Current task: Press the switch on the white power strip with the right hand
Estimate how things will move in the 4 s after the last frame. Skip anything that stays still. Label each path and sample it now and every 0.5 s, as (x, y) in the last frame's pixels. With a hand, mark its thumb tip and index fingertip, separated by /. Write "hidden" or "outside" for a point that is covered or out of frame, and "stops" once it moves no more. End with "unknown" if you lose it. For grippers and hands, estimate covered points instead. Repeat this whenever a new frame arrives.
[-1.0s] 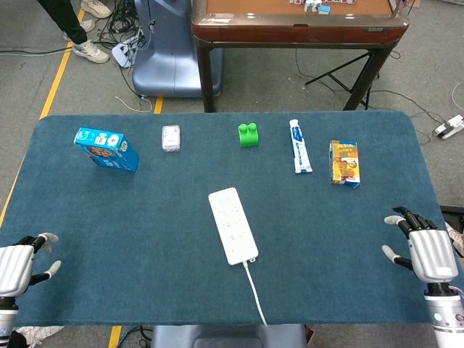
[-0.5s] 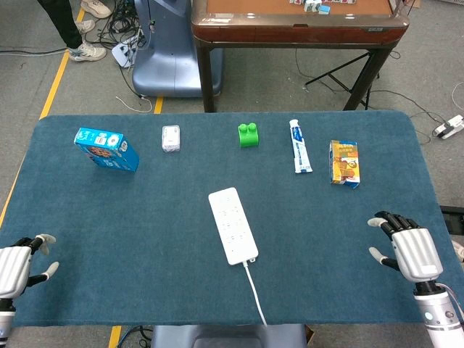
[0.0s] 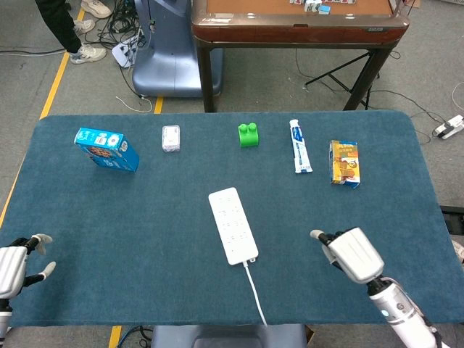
left robot hand: (54, 263)/(51, 241) (49, 262)/(46, 240) (46, 262)/(42, 240) (41, 261)/(37, 239) (38, 260)/(34, 239) (37, 260)/(32, 238) (37, 260)/(32, 238) (39, 261)/(34, 238) (49, 263)/(46, 240)
right robot hand: (324, 247)/(312, 233) (278, 258)/(265, 248) (261, 257)/(248, 249) (253, 256)/(241, 247) (249, 257)/(238, 249) (247, 256)/(237, 249) (247, 257)/(237, 249) (272, 247)/(260, 236) (342, 245)/(332, 227)

